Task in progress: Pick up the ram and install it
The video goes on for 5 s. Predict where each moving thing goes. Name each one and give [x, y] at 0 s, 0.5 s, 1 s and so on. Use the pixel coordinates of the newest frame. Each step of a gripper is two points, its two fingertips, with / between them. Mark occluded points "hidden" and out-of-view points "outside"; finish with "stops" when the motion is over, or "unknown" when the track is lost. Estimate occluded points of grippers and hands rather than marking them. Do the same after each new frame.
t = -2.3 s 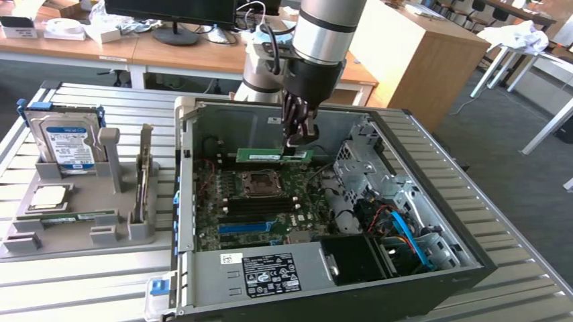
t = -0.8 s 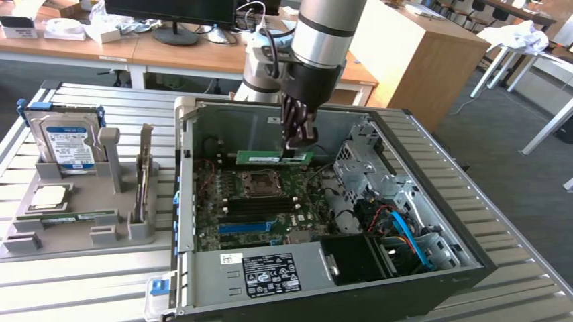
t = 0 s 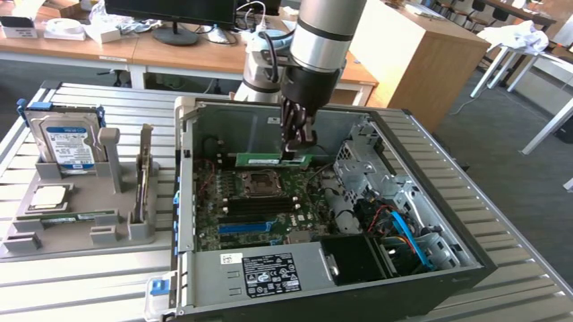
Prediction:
green RAM stick: [273, 160] [273, 161] [273, 163] [272, 164] [272, 165] [272, 165] [272, 166] [272, 167] [272, 169] stops
gripper: [285, 158]/[285, 159] [285, 159]/[285, 160] [284, 161]/[285, 162] [284, 162]/[284, 163] [284, 163]/[284, 163] [284, 163]/[284, 164] [283, 164]/[284, 165] [283, 165]/[283, 165] [283, 166]/[283, 167] stops

